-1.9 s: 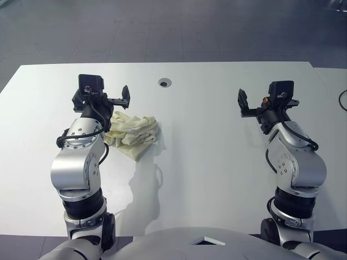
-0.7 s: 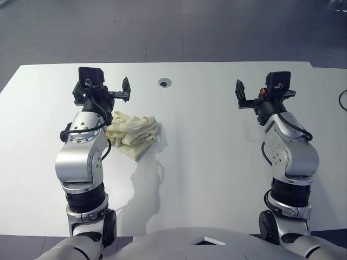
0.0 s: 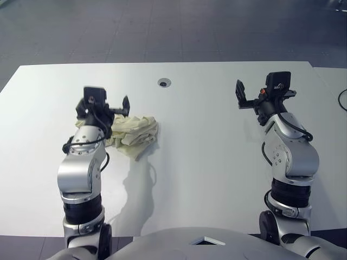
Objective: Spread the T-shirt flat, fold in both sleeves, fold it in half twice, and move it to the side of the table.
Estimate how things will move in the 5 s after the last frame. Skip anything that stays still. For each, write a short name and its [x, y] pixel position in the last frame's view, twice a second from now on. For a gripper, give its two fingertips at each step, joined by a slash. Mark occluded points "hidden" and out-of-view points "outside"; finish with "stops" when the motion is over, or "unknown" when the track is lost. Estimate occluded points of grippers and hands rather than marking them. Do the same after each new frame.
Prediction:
pale yellow T-shirt: [121, 134] [145, 139] [161, 144] [162, 145] [162, 145] [162, 145] [162, 144] [166, 143] stops
left gripper: [126, 96]/[84, 98] [158, 120]/[124, 119] [169, 127]/[144, 129] [155, 90]/[131, 93] [155, 86]/[129, 87] [156, 86]/[130, 87] [157, 94]/[132, 90] [152, 120]/[134, 100] [151, 139]/[141, 115] [153, 143]/[149, 131] [153, 137]/[152, 136]
right gripper: [238, 80]/[273, 80] [237, 80]/[272, 80] [217, 92]/[244, 84] [197, 137]/[203, 118] [196, 151]/[196, 133] [197, 150]/[196, 140] [197, 144]/[198, 139] [199, 134]/[201, 130] [200, 128]/[201, 124] [198, 127]/[200, 123] [198, 124]/[200, 121]

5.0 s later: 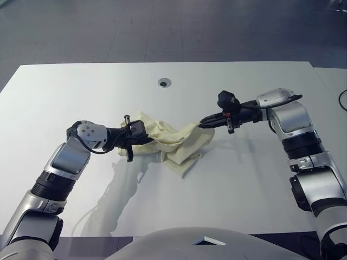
pale yellow T-shirt: [168, 142] [168, 128] [177, 93] [181, 61] [184, 50] [185, 68] [191, 116] [184, 162] [186, 165] [187, 158] [188, 151]
left gripper: [153, 140]/[152, 139] [150, 100]/[150, 99] [152, 46]/[151, 44] outside outside [140, 47]/[139, 44] [143, 115]/[143, 110] [148, 188]/[148, 178] [154, 113]/[144, 93] [153, 102]/[136, 83] [152, 91]/[127, 73]
right gripper: [198, 126]/[200, 122] [203, 99]/[205, 95] [218, 47]/[219, 44] outside outside [228, 51]/[230, 47] [236, 115]/[237, 109] [222, 196]/[220, 186] [208, 134]/[213, 115] [206, 112]/[219, 94] [205, 91]/[225, 73]

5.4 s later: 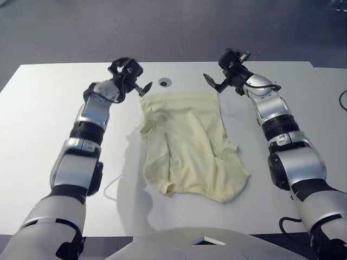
pale yellow T-shirt: [189, 146] [189, 146] [189, 146] [189, 146] [189, 146] [189, 145] [186, 145] [182, 145] [178, 146] [175, 148] [176, 154]
left gripper: [152, 82]/[120, 65] [149, 138]/[126, 123] [156, 161]/[138, 152] [160, 161]/[148, 157] [157, 158]/[155, 156] [148, 148]/[146, 147] [133, 149]/[131, 147] [123, 153]/[121, 151] [122, 163]/[119, 161] [122, 170]/[119, 168] [123, 175]/[120, 174]
right gripper: [203, 74]/[230, 56] [217, 110]/[243, 97] [230, 117]/[259, 108] [229, 113]/[259, 104] [227, 112]/[256, 103] [227, 113]/[256, 104] [231, 117]/[261, 111] [234, 122]/[265, 118] [234, 137]/[262, 132] [229, 166]/[252, 157] [235, 181]/[253, 170]

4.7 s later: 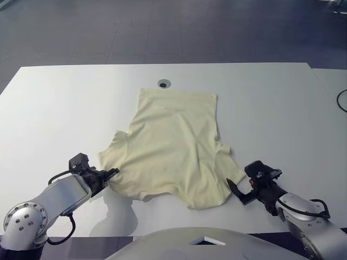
pale yellow T-shirt: [173, 149] [178, 157] [178, 158] [178, 157] [178, 157] [178, 157] [179, 157] [177, 155] [176, 154] stops
left gripper: [119, 171]/[117, 169] [125, 178]/[123, 177] [107, 147]/[98, 146] [124, 139]/[101, 135] [112, 161]/[94, 153] [117, 167]/[106, 161] [112, 163]/[108, 160] [118, 155]/[116, 154] [128, 147]/[126, 145] [136, 133]/[130, 132] [136, 97]/[114, 96]
right gripper: [227, 178]/[247, 168] [240, 183]/[258, 172] [241, 178]/[259, 168] [243, 167]/[263, 158] [243, 163]/[264, 153] [244, 160]/[265, 149] [244, 159]/[265, 149] [244, 159]/[265, 149] [244, 159]/[264, 150] [242, 158]/[263, 151] [234, 156]/[258, 153]

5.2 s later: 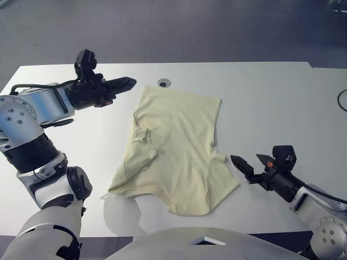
pale yellow T-shirt: [175, 152] [175, 152] [175, 152] [186, 154] [202, 156] [200, 156] [203, 157] [204, 157] [203, 157] [197, 155] [197, 155]
left gripper: [136, 82]/[107, 82] [134, 90]/[108, 90] [136, 90]/[111, 90] [135, 90]/[112, 90] [136, 92]/[113, 93] [137, 96]/[116, 98] [137, 98]/[116, 102] [137, 101]/[117, 106] [136, 104]/[117, 109] [141, 105]/[122, 109] [143, 133]/[126, 124]
right gripper: [230, 155]/[256, 154] [216, 183]/[235, 182] [222, 181]/[232, 182] [244, 176]/[246, 175] [256, 159]/[259, 158] [243, 155]/[246, 154] [260, 169]/[263, 168] [266, 172]/[269, 171] [255, 159]/[259, 157] [211, 158]/[215, 156] [231, 165]/[239, 152]

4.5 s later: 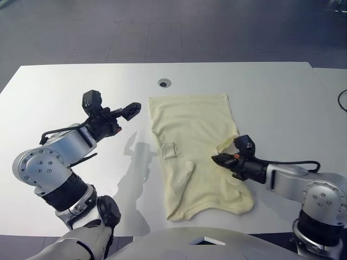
pale yellow T-shirt: [197, 155] [197, 155] [197, 155] [197, 156] [196, 157] [196, 156] [197, 157] [198, 161] [199, 164] [200, 166] [199, 156]
left gripper: [141, 105]/[122, 109] [143, 133]/[126, 124] [145, 161]/[130, 138] [157, 173]/[146, 170] [172, 178]/[167, 204] [174, 192]/[172, 203] [174, 194]/[173, 196] [172, 188]/[172, 188] [170, 182]/[170, 180] [169, 170]/[169, 167] [174, 134]/[174, 132]
right gripper: [211, 158]/[215, 156] [231, 165]/[239, 152] [251, 173]/[262, 148] [248, 176]/[259, 172] [231, 178]/[242, 206] [227, 186]/[237, 200] [229, 190]/[231, 191] [234, 194]/[235, 193] [239, 198]/[239, 194] [241, 194]/[241, 188] [231, 160]/[234, 154]

